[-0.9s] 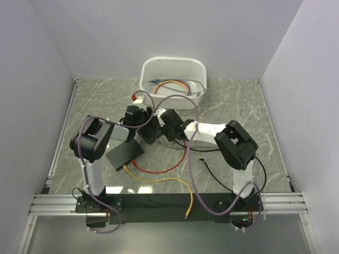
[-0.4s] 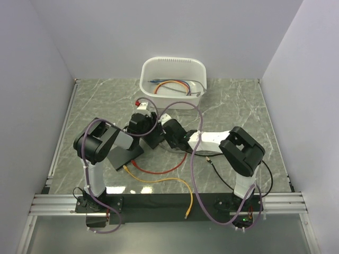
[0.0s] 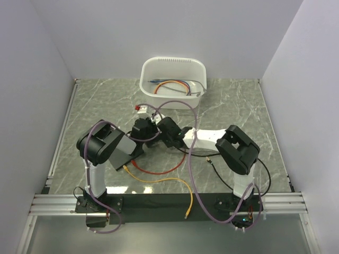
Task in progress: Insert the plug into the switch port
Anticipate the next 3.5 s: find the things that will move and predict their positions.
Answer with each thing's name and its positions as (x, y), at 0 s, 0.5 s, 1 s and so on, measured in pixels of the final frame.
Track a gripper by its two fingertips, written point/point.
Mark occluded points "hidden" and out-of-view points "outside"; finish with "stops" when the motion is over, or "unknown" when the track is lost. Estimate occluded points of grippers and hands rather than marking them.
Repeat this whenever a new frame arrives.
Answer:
black cable with plug: (228, 167) (224, 166) (220, 164) stops
robot's left gripper: (159, 123)/(166, 123) (168, 132)/(177, 131) (144, 133)/(160, 130) (109, 137)/(125, 128) (85, 150)/(99, 136) (79, 159)/(94, 148) (107, 133)/(127, 124) (97, 121)/(116, 113)
robot's right gripper: (166, 141)/(167, 140) (164, 149)/(171, 145) (164, 147)/(171, 144) (175, 152)/(182, 148) (181, 147)/(189, 144) (181, 150)/(188, 147) (169, 158)/(179, 151) (174, 149)/(188, 139)

